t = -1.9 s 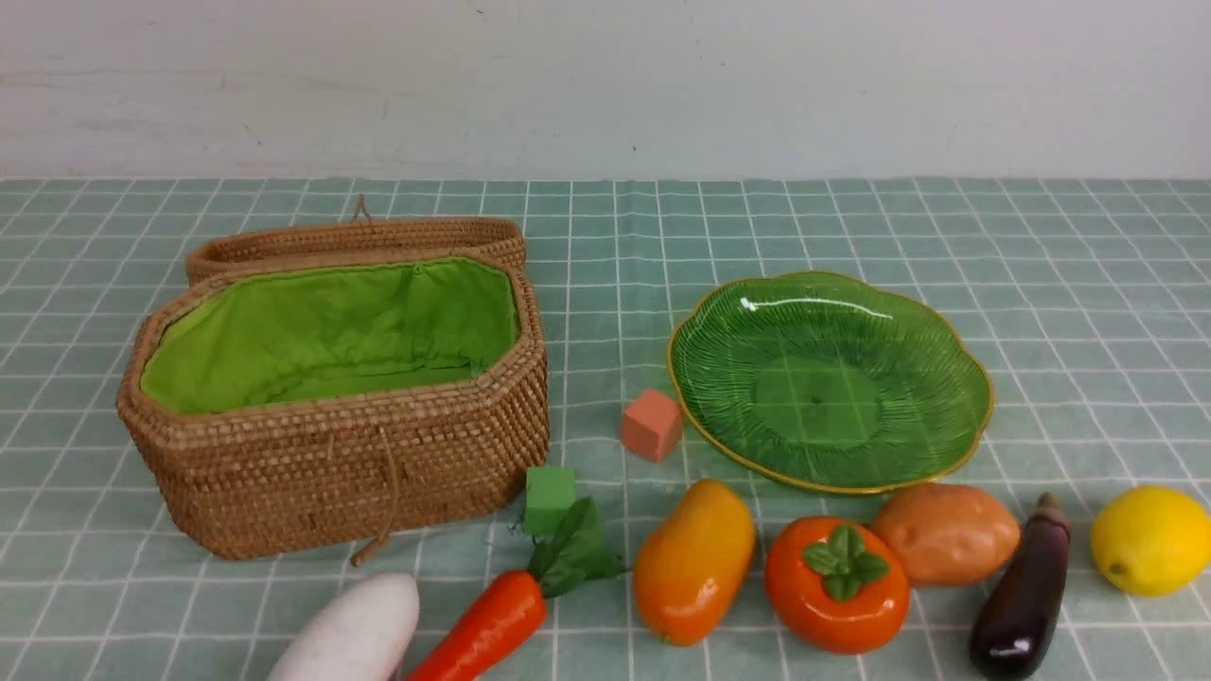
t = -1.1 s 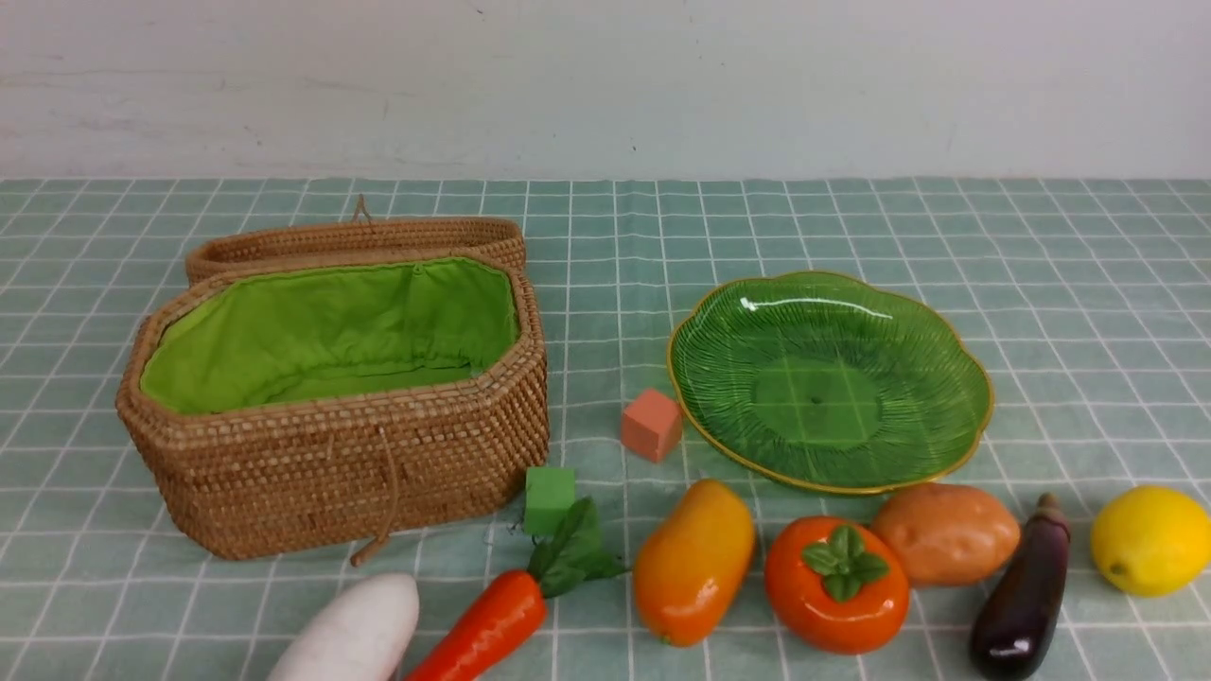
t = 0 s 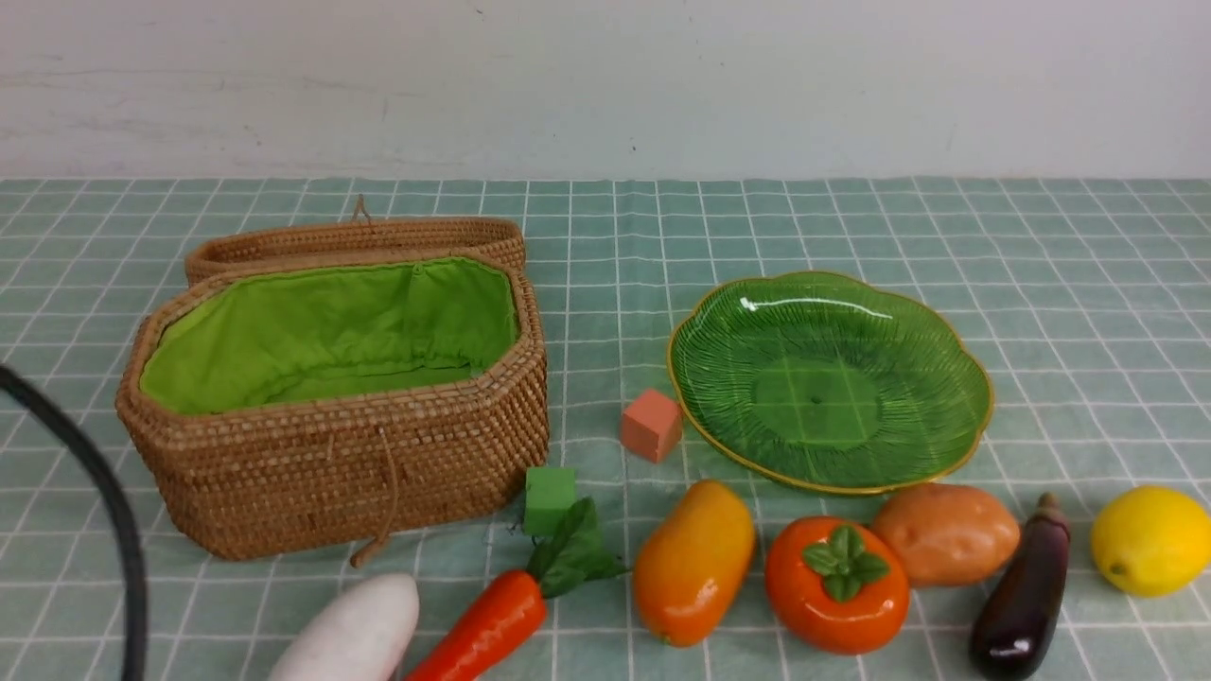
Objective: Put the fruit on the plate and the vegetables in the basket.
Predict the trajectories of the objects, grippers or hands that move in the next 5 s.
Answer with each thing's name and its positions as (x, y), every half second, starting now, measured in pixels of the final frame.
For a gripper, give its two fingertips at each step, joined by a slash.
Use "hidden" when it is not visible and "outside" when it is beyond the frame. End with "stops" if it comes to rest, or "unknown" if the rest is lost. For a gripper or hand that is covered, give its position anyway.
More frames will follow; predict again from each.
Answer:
white radish: (337, 649) (337, 649) (331, 642) (293, 530) (239, 197) (278, 276) (317, 356) hidden (341, 403) stops
carrot with green leaves: (507, 609) (507, 609) (507, 608) (507, 603) (507, 603) (507, 603) (507, 603) (507, 603) (487, 546) (377, 244) (341, 226)
robot's left gripper: outside (183, 632)/(259, 649) (283, 640)/(379, 679) (266, 572)/(350, 604) (210, 171)/(298, 213) (265, 249)/(346, 282) (259, 295)/(366, 317) (441, 563)/(514, 622) (437, 634)/(467, 665) (275, 115)/(319, 161) (294, 248)/(335, 276)

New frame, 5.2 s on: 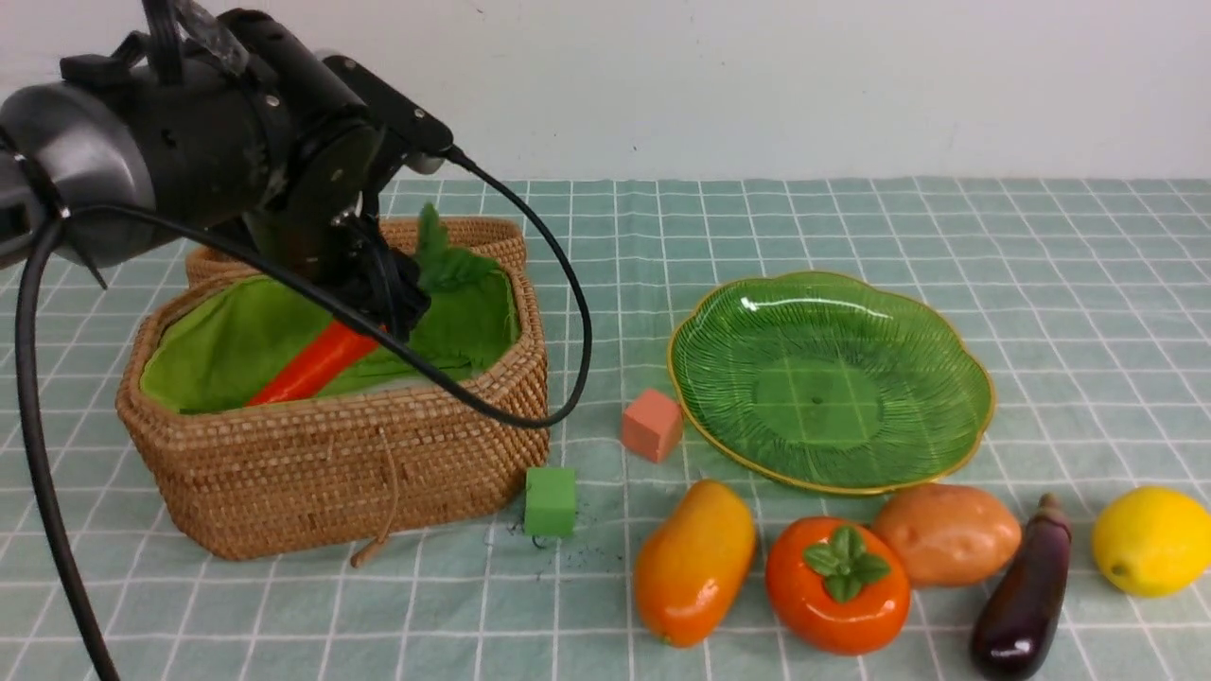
carrot with green leaves: (360, 331) (378, 359) hidden (378, 359) stops
orange mango: (694, 562) (694, 562) (690, 560) (683, 532) (736, 439) (787, 363) (825, 350) (811, 353) (763, 356) stops
robot's left gripper: (290, 257)/(370, 312) (487, 368)/(578, 409) (653, 507)/(733, 561) (646, 516)/(712, 573) (781, 280)/(868, 302) (740, 320)/(833, 329) (619, 269)/(698, 298) (389, 218)/(389, 218) outside outside outside

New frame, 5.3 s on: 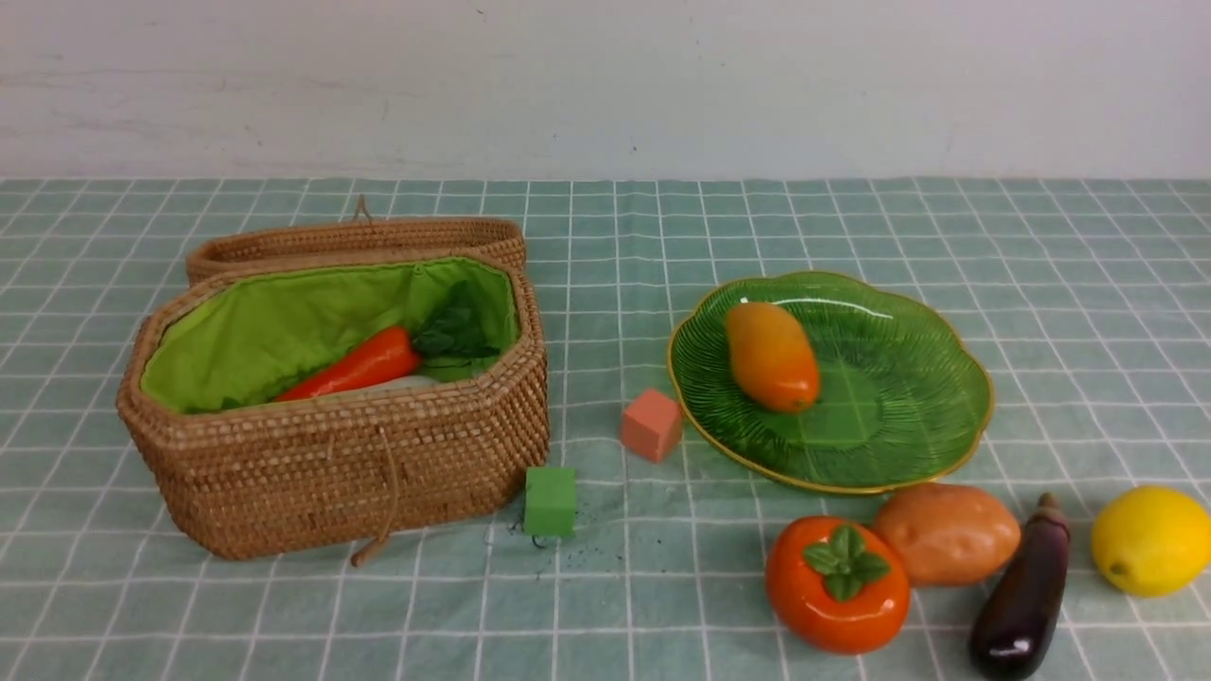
robot's right gripper: outside outside outside outside outside outside outside outside outside (1163, 453)/outside (1090, 495)/(1185, 556)

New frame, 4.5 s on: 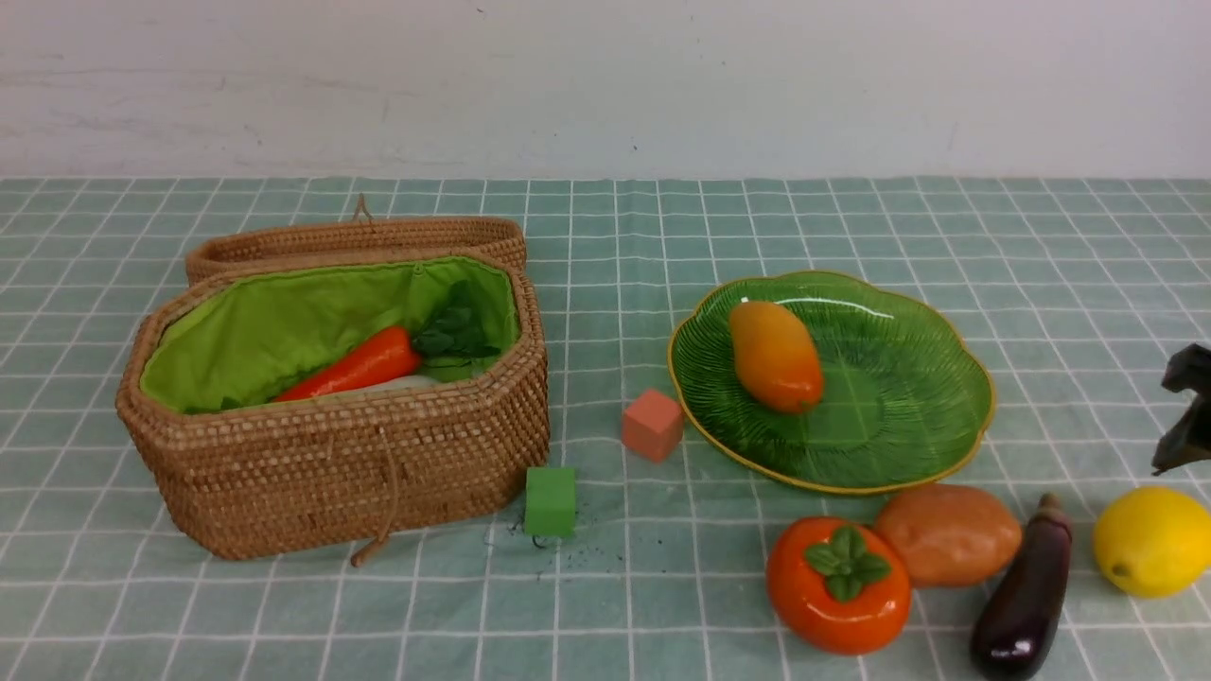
yellow lemon: (1150, 541) (1143, 530) (1150, 417) (1079, 362) (891, 392) (891, 407) stops
purple eggplant: (1022, 596) (1022, 596) (1022, 596) (1022, 596) (1022, 596) (1022, 596) (1022, 596) (1054, 572) (1086, 548) (1126, 498) (812, 385)
robot's right gripper: (1163, 453)/outside (1090, 495)/(1185, 556) (1115, 447)/(1207, 497) (978, 281)/(1064, 316) (846, 365)/(919, 389) (846, 381)/(931, 403) (1020, 372)/(1126, 395) (1046, 497)/(1128, 543) (1037, 568)/(1080, 590) (1107, 436)/(1155, 456) (865, 146)/(908, 156)

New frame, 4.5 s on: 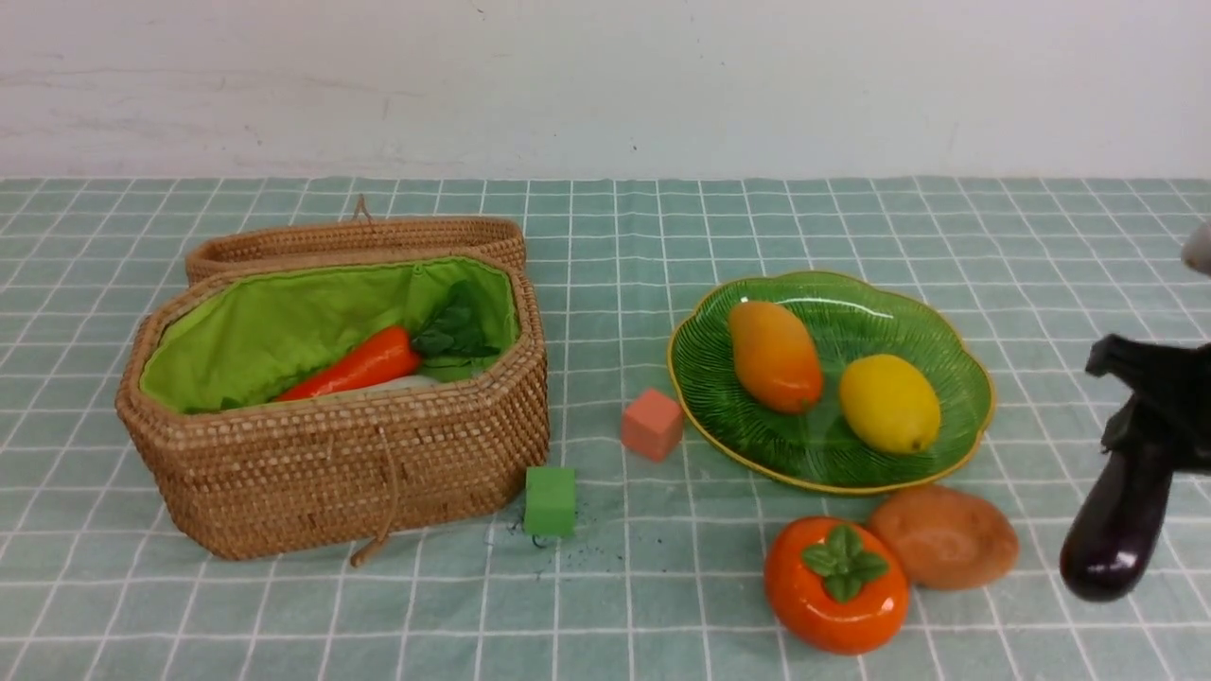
purple eggplant: (1126, 498) (812, 385) (498, 272) (389, 250) (417, 289) (445, 327) stops
orange persimmon with green top: (836, 585) (836, 585) (836, 585) (836, 585) (836, 585) (836, 585) (836, 585) (836, 585) (827, 580) (812, 574) (797, 550)
robot's right gripper: (1107, 436)/(1155, 456) (865, 146)/(908, 156) (420, 98)/(465, 101) (330, 222)/(395, 213) (471, 290)/(555, 245) (783, 399)/(864, 369) (861, 562)/(953, 576) (840, 564)/(904, 609) (833, 571)/(895, 617) (819, 569)/(859, 601) (802, 562)/(838, 597)

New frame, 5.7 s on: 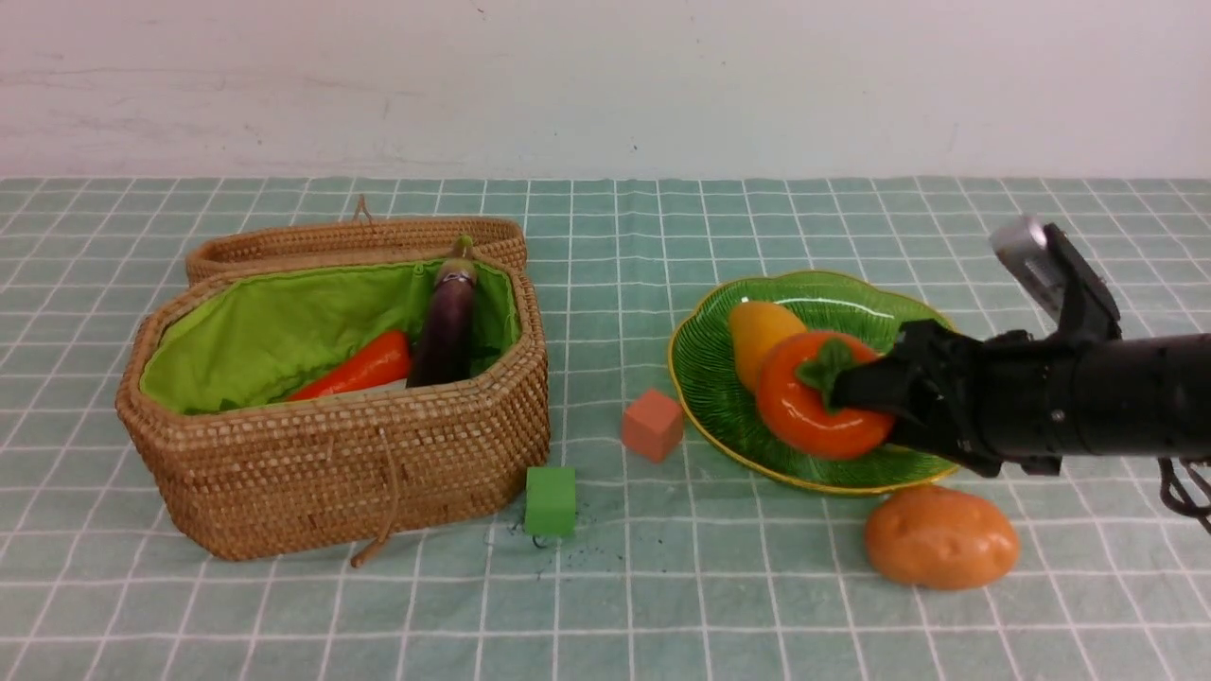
yellow lemon: (889, 403) (897, 392) (904, 386) (912, 380) stops
orange persimmon with green top: (827, 395) (836, 422) (844, 424) stops
brown potato: (942, 537) (942, 537) (942, 537) (942, 537) (942, 539) (938, 527) (838, 419) (430, 270) (342, 336) (298, 368) (255, 376)
robot's right gripper: (836, 392)/(875, 423) (840, 421)/(882, 450) (851, 353)/(926, 365) (966, 533)/(1010, 465) (944, 574)/(980, 503) (966, 597)/(993, 531) (903, 460)/(932, 388) (412, 290)/(456, 229) (350, 298)/(415, 241) (621, 270)/(648, 240) (1015, 204)/(1015, 204)

